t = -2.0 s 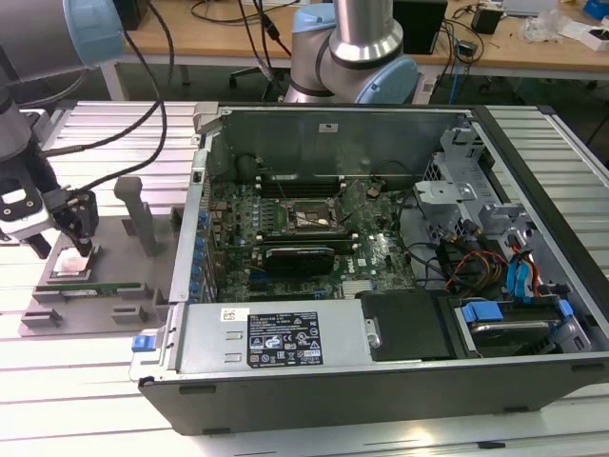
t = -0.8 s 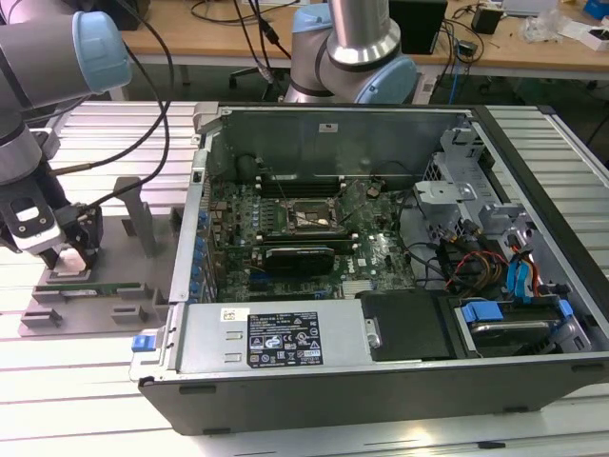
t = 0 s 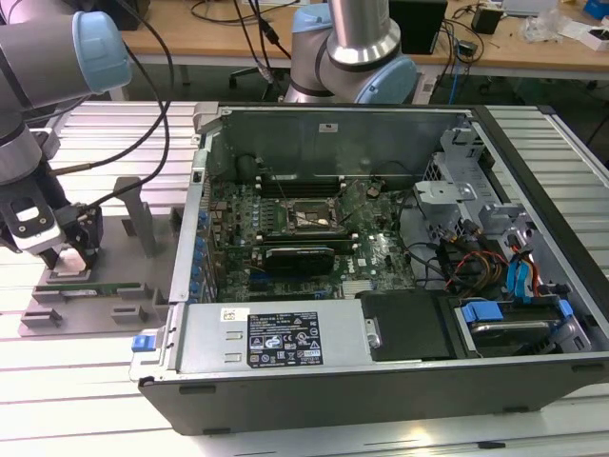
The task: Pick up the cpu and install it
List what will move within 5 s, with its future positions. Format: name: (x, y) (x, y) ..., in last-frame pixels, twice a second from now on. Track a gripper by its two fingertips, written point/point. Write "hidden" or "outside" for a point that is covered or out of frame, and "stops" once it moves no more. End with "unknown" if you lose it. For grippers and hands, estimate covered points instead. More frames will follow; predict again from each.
square silver CPU: (72, 262) (71, 260) (67, 256) (64, 253) (60, 248) (56, 243) (52, 239) (47, 233) (42, 226) (38, 220) (34, 215)
gripper: (93, 268)/(60, 271) (92, 267)/(60, 270) (90, 263)/(57, 266) (87, 259)/(54, 262) (84, 253)/(49, 256) (82, 249)/(47, 252) (79, 245)/(44, 248) (77, 240)/(40, 243) (72, 233)/(35, 235) (69, 227)/(31, 230) (66, 223)/(28, 225)

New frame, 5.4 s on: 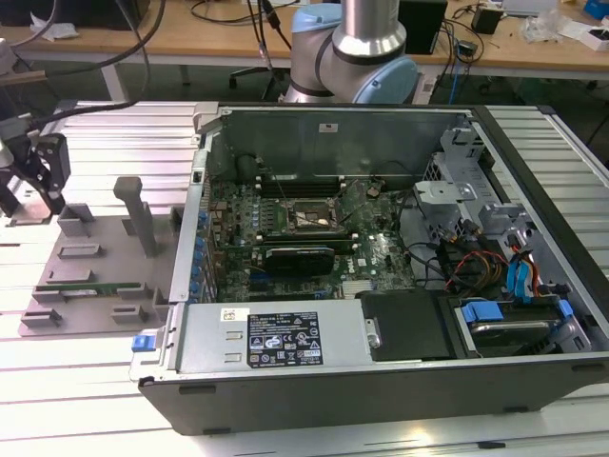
square silver CPU: (31, 210) (27, 205) (22, 199) (18, 191) (14, 183) (9, 175) (7, 170) hidden hidden hidden hidden
gripper: (63, 218)/(24, 220) (60, 212)/(20, 214) (56, 206)/(16, 208) (52, 199)/(11, 201) (48, 192)/(6, 194) (44, 185)/(1, 187) (40, 178)/outside (34, 169)/outside (27, 157)/outside (21, 146)/outside (14, 134)/outside

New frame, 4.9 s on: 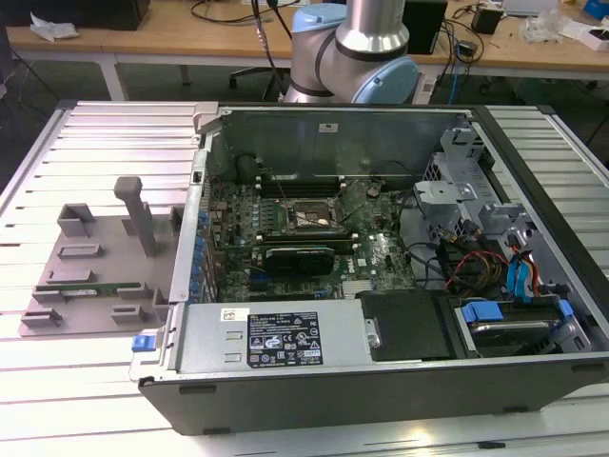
square silver CPU: hidden hidden hidden hidden (1, 115) (3, 117) (10, 119) (19, 121) (30, 123) (46, 124) (62, 125)
gripper: (15, 136)/outside (11, 129)/outside (10, 129)/outside (20, 129)/outside (36, 129)/outside (50, 132)/(1, 133) (58, 135)/(10, 136) (65, 136)/(17, 138) (75, 138)/(28, 139) (90, 140)/(44, 141) (106, 140)/(61, 142)

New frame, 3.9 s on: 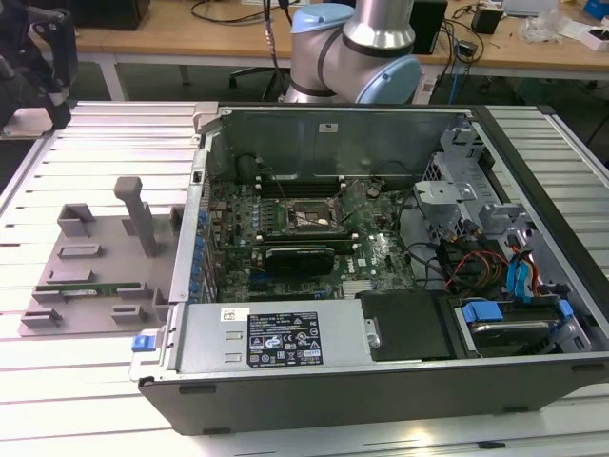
square silver CPU: (27, 123) (43, 124) (59, 125) (75, 126) (91, 126) (104, 127) (116, 127) (128, 128) (140, 129) (153, 130) (165, 130)
gripper: (72, 138)/(26, 139) (87, 140)/(41, 141) (103, 140)/(58, 142) (120, 141)/(75, 142) (132, 141)/(87, 142) (142, 141)/(98, 142) (154, 140)/(110, 142) (166, 140)/(122, 142) (177, 140)/(134, 141) (185, 140)/(142, 142) (193, 143)/(151, 144)

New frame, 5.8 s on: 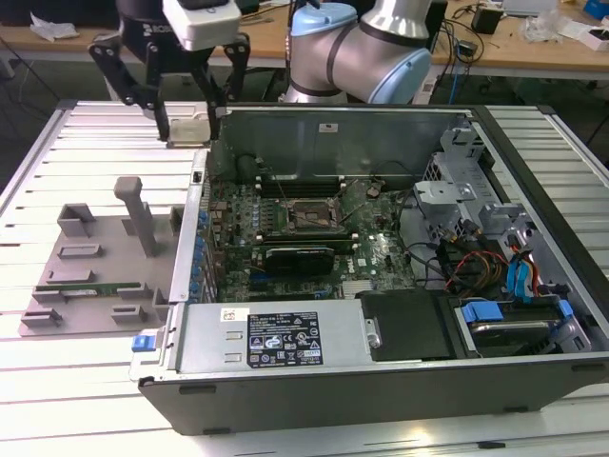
square silver CPU: (189, 133) (223, 138) (250, 142) (267, 144) (283, 145) (299, 147) (313, 151) (322, 157) (322, 155) (324, 154) (327, 157)
gripper: (219, 146)/(179, 147) (239, 148)/(200, 149) (272, 152)/(234, 153) (287, 153)/(249, 154) (305, 155)/(268, 156) (318, 157)/(282, 158) (330, 159)/(294, 160) (337, 165)/(302, 166) (339, 166)/(304, 167) (338, 161)/(304, 162) (342, 164)/(309, 165)

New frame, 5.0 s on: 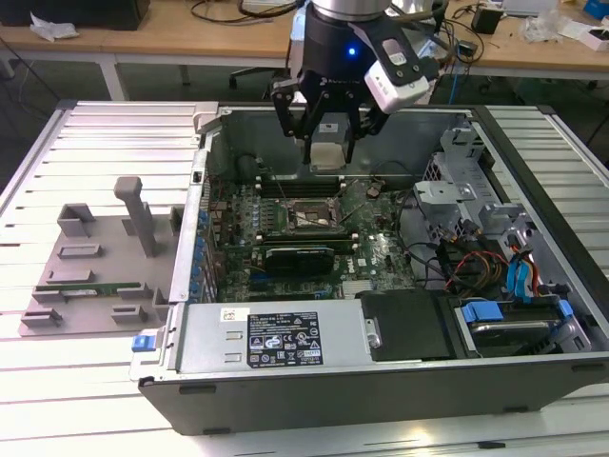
square silver CPU: (327, 157) (331, 161) (335, 166) (338, 169) (340, 172) (342, 174) stops
gripper: (342, 164)/(309, 165) (347, 169)/(314, 170) (349, 173)/(317, 174) (352, 176)/(320, 177) (354, 178)/(322, 179) (356, 180)/(324, 181) (358, 182)/(326, 183) (359, 183)/(328, 184) (360, 184)/(329, 185) (359, 182)/(328, 183) (356, 180)/(326, 181)

